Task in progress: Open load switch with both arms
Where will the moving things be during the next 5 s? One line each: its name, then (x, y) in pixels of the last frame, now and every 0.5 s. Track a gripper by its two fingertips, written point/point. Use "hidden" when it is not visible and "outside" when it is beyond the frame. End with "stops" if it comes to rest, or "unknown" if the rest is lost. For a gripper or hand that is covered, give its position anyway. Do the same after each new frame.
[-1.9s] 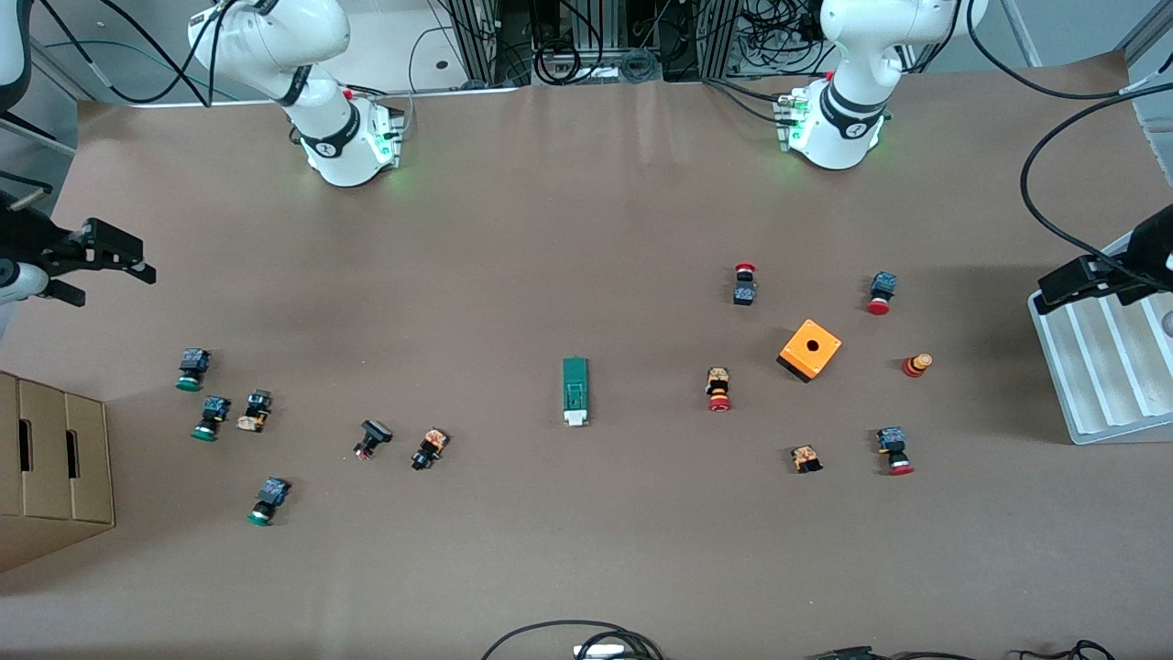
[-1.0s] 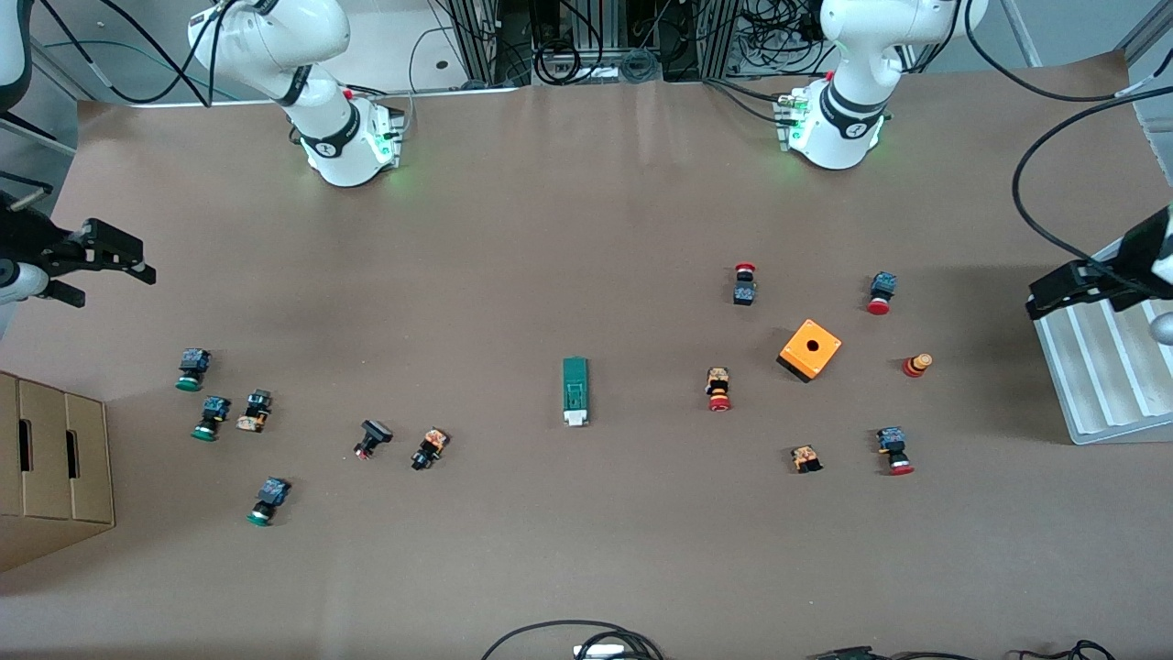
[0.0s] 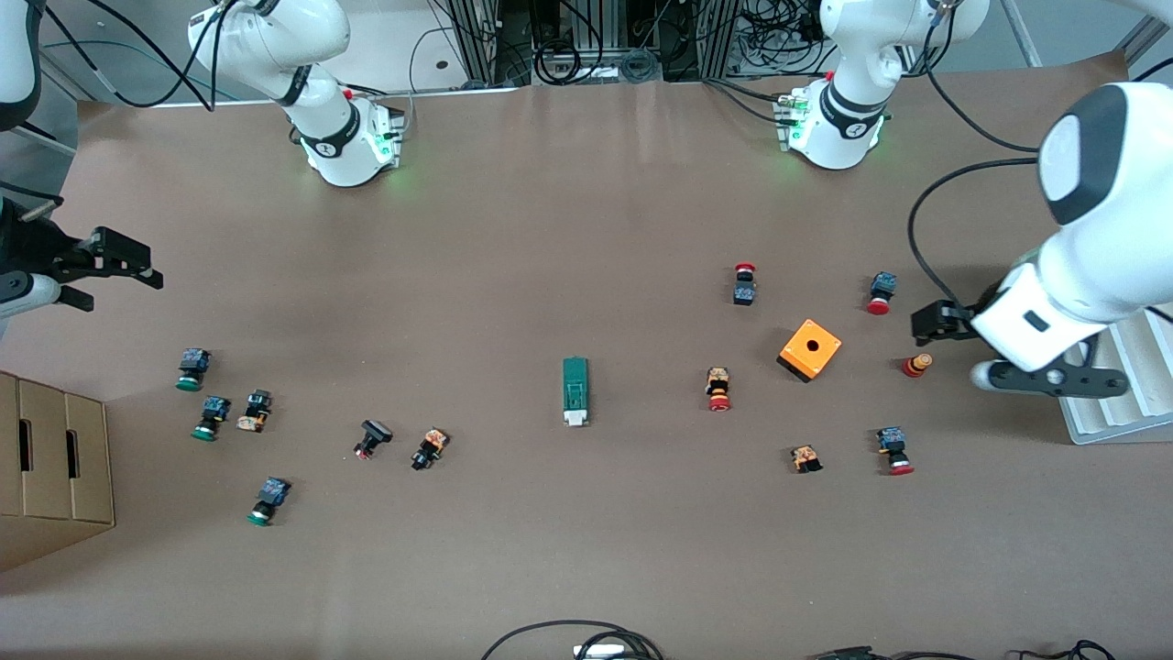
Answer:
robot's left gripper: (923, 339)/(996, 343) (871, 361)/(943, 373) (773, 368)/(845, 375) (679, 366)/(746, 362) (607, 361)/(667, 348) (574, 363)/(629, 349) (545, 364)/(598, 355) (550, 372)/(600, 365) (542, 371)/(591, 366) (544, 380)/(591, 374) (546, 383)/(592, 378)

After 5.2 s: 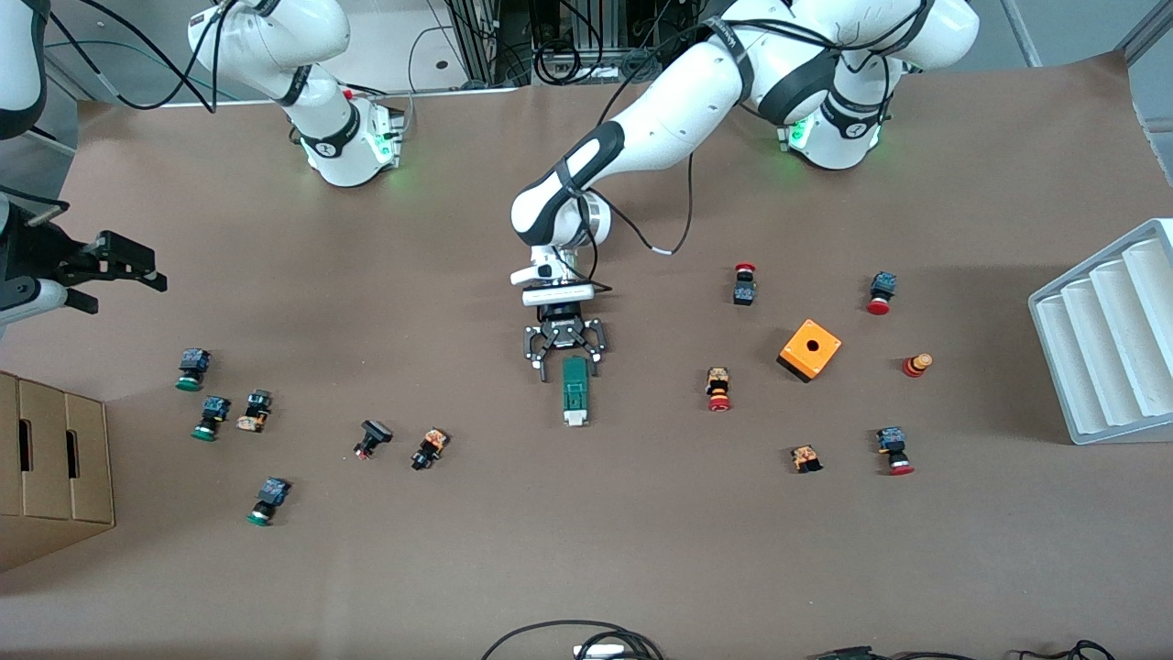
robot's right gripper: (100, 306)/(163, 286) (117, 309)/(177, 287) (207, 338)/(260, 312) (339, 355)/(393, 332) (445, 400)/(498, 384) (519, 433)/(569, 419) (533, 429)/(579, 412) (547, 428)/(594, 419) (557, 440)/(601, 428) (553, 451)/(593, 427) (549, 443)/(584, 413)

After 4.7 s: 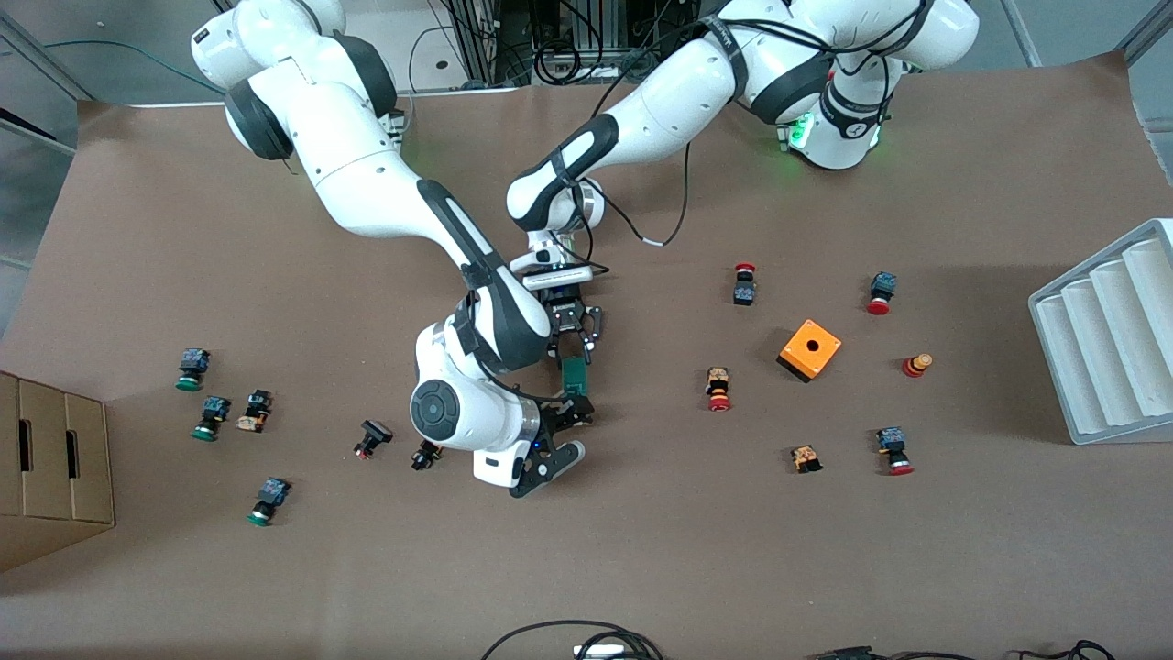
robot's right gripper: (550, 446)/(587, 419) (552, 444)/(583, 410) (555, 443)/(585, 407) (560, 444)/(589, 409) (563, 440)/(585, 413) (569, 436)/(587, 415) (571, 431)/(587, 413) (572, 426)/(584, 413) (572, 422)/(581, 412) stops

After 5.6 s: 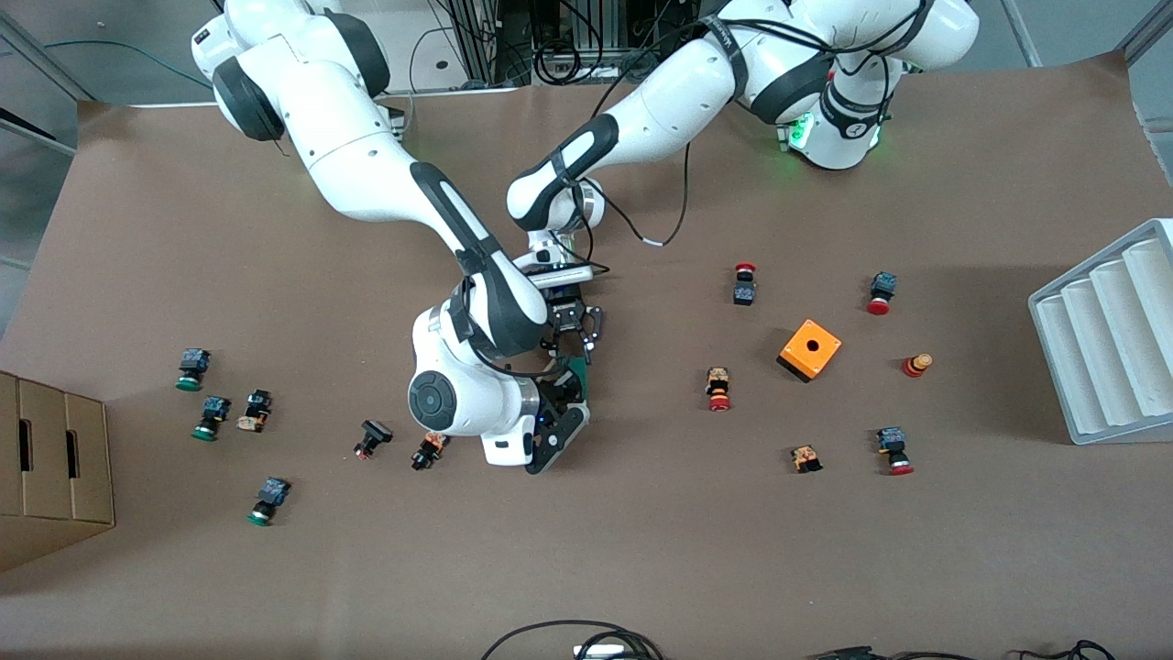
robot's right gripper: (568, 410)/(579, 398) (569, 408)/(575, 401) (568, 405)/(573, 398) (568, 399)/(573, 393) (567, 393)/(573, 386) (567, 390)/(573, 383) (567, 386)/(572, 379) (568, 382)/(574, 375) stops

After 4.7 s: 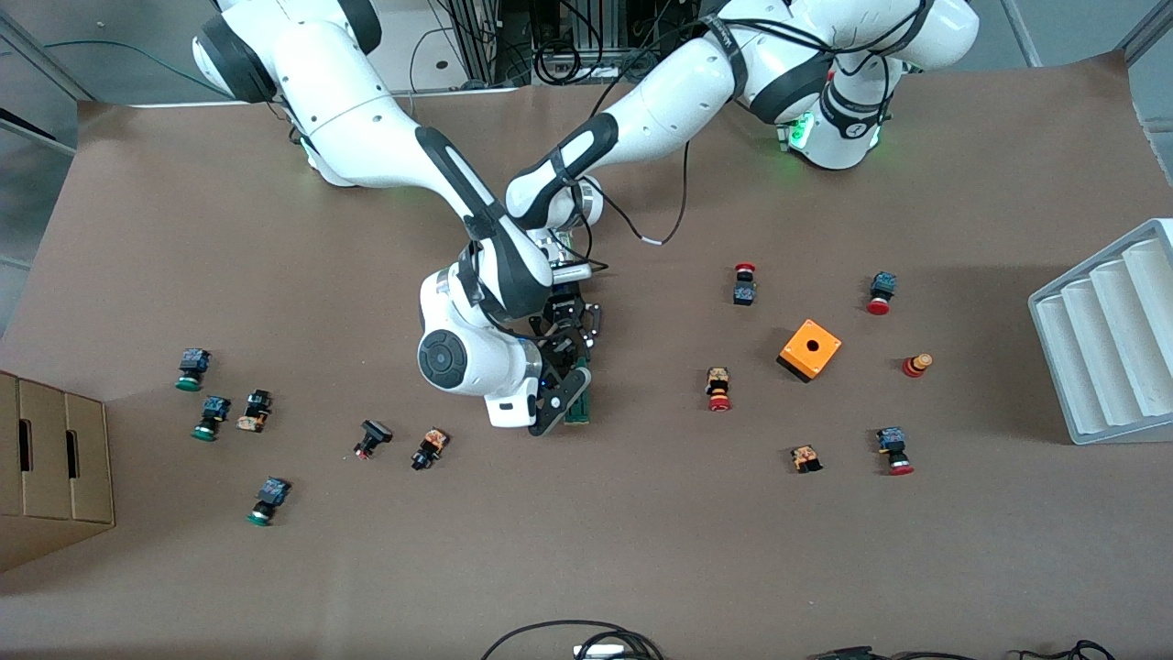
robot's left gripper: (562, 368)/(587, 363) (563, 368)/(586, 363) (563, 368)/(586, 363) (563, 368)/(586, 363) (563, 368)/(586, 363) (563, 368)/(586, 363) (563, 368)/(586, 363) (556, 366)/(589, 359) (546, 362)/(592, 353) (533, 352)/(581, 342) (511, 338)/(563, 329)
robot's right gripper: (568, 376)/(573, 370) (568, 375)/(572, 369) (569, 373)/(573, 369) (570, 374)/(574, 370) (571, 374)/(574, 370) (571, 374)/(574, 370) (566, 382)/(576, 371) (426, 421)/(461, 380) (232, 400)/(280, 365) (86, 331)/(154, 312) (62, 310)/(131, 298)

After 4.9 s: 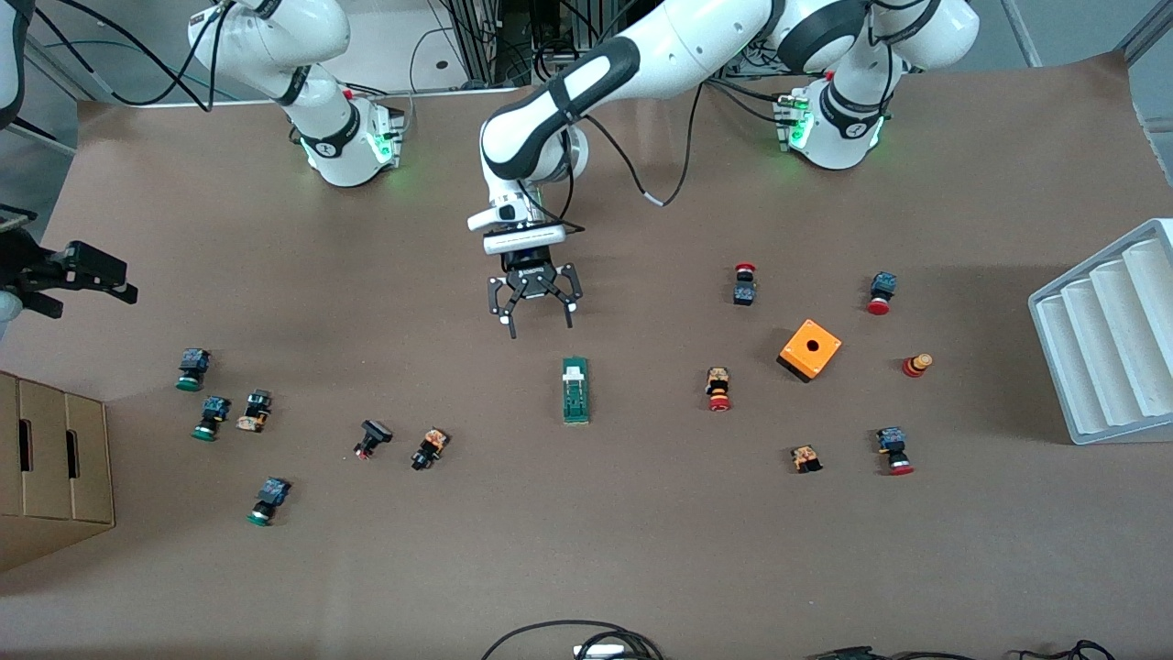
robot's left gripper: (516, 340)/(568, 330) (503, 332)/(559, 323) (510, 332)/(570, 323) (518, 317)/(581, 309) (537, 298)/(606, 291) (566, 294)/(639, 291) (583, 277)/(661, 280) (627, 294)/(708, 299) (664, 302)/(749, 309) (755, 321)/(844, 325) (833, 350)/(918, 351)
robot's right gripper: (64, 311)/(133, 298) (58, 308)/(128, 300) (67, 305)/(134, 306) (69, 306)/(137, 307) (68, 307)/(136, 308) (71, 310)/(140, 311) (86, 314)/(156, 313) stops

